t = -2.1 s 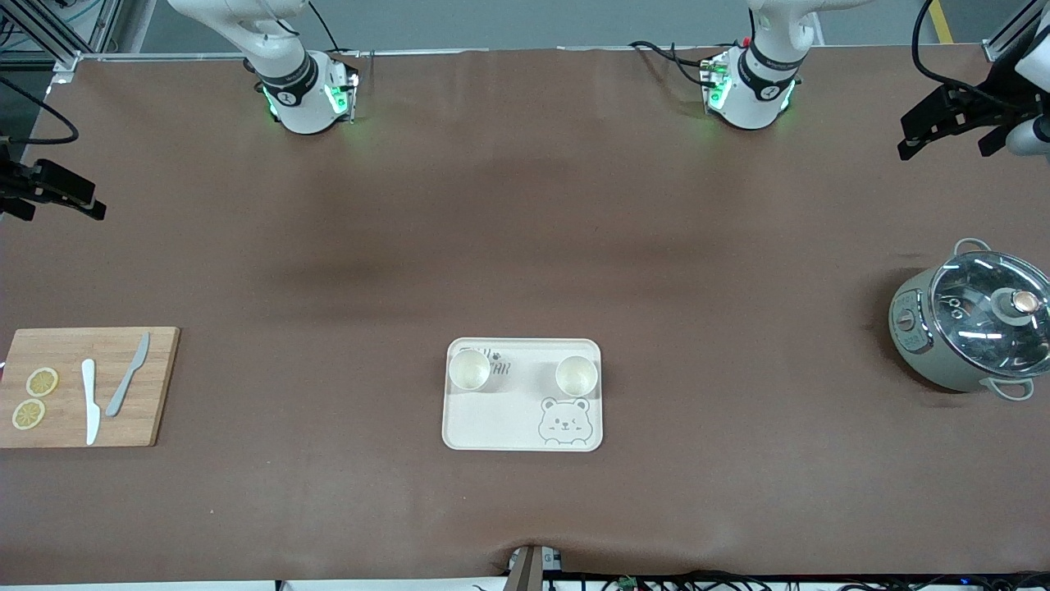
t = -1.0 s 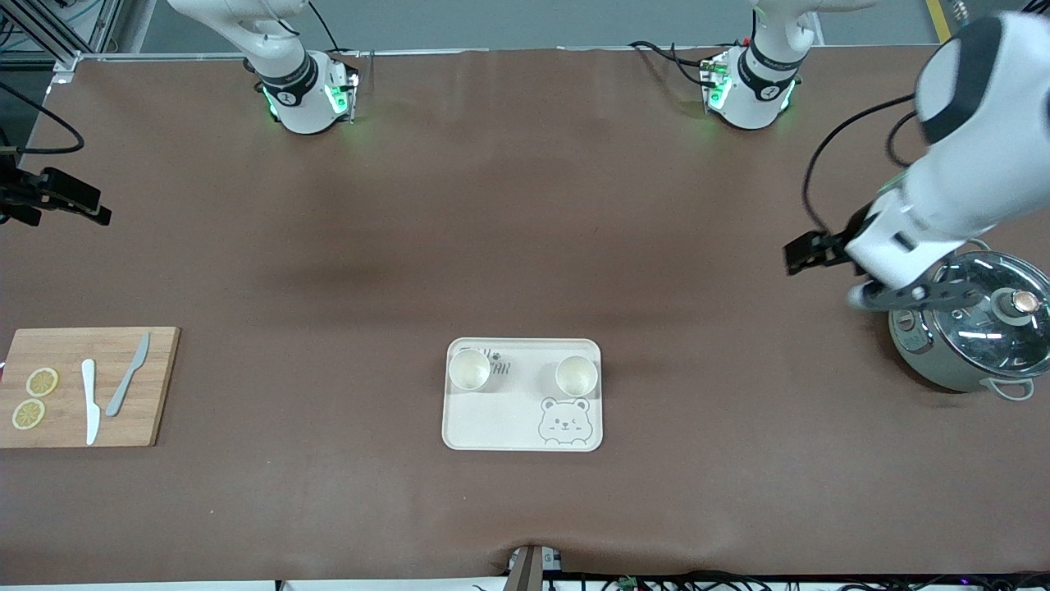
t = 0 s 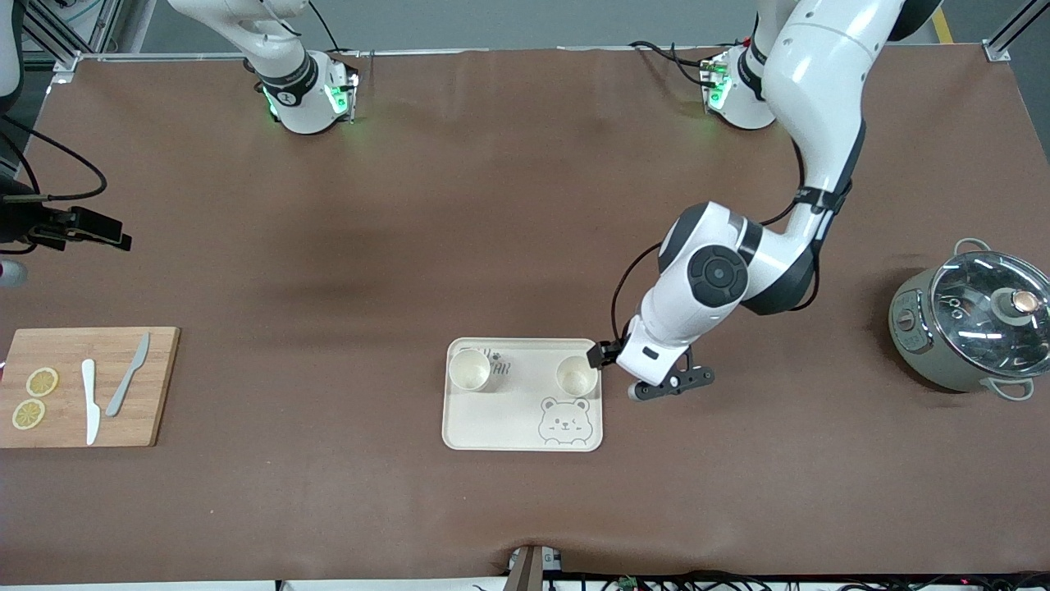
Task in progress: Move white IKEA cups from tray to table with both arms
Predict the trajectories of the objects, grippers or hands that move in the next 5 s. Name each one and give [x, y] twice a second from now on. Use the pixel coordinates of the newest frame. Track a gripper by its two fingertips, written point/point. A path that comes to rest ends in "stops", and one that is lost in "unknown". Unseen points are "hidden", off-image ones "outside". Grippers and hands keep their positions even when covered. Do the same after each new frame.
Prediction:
white cup: [576, 376] [576, 376] [579, 376] [595, 380] [665, 367] [743, 351] [767, 336] stops
robot's left gripper: [597, 366]/[642, 356] [580, 380]/[613, 373] [588, 377]/[594, 375] [604, 381]/[606, 381] [713, 361]/[715, 360] [772, 344]/[773, 343] [779, 332]/[781, 331] [779, 331]/[786, 327] [778, 341]/[813, 324] [804, 328]/[850, 307] [836, 315]/[887, 292]
robot's right gripper: [66, 244]/[126, 244] [86, 280]/[144, 278] [111, 320]/[167, 317] [197, 366]/[245, 363] [313, 351]/[359, 352] [374, 354]/[419, 359] [407, 354]/[447, 361] [412, 359]/[449, 368] [429, 356]/[464, 365] [456, 363]/[459, 363] [439, 365]/[440, 365]

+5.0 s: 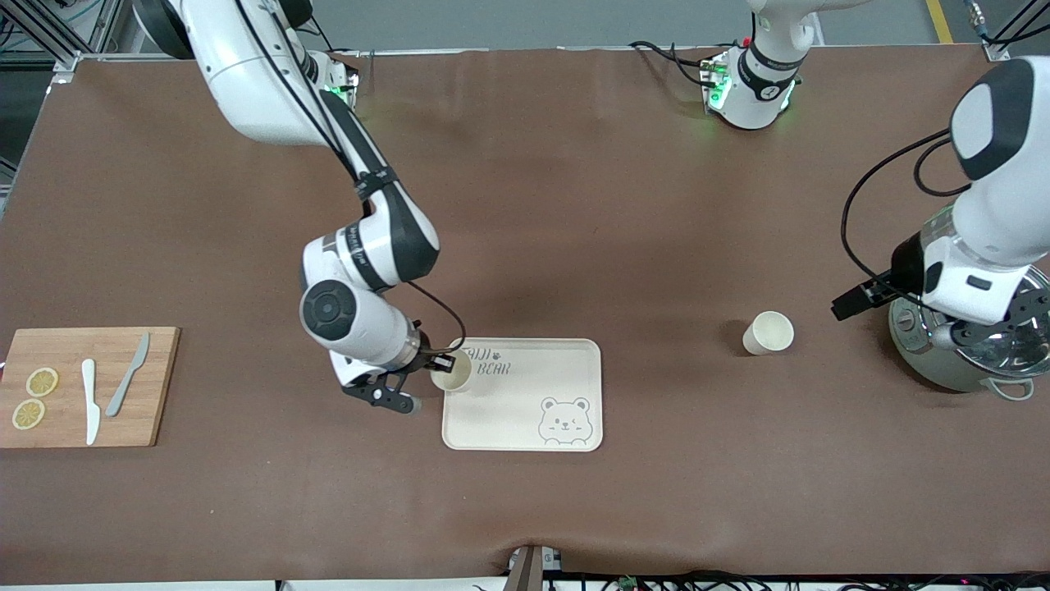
white cup: [451, 369] [361, 337] [272, 305] [222, 287] stops
robot's left gripper: [840, 314]/[892, 291] [882, 290]/[945, 277] [925, 245]/[995, 234] [903, 200]/[977, 191] [905, 187]/[977, 177] [892, 185]/[964, 177] [888, 185]/[959, 177] stops
robot's right gripper: [434, 365]/[435, 365] [349, 352]/[350, 352] [234, 302]/[236, 302] [188, 286]/[189, 286] [203, 288]/[204, 288] [201, 287]/[216, 286] [176, 285]/[216, 280] [110, 312]/[162, 299] [69, 281]/[129, 276] [36, 212]/[104, 209] [37, 203]/[106, 202]

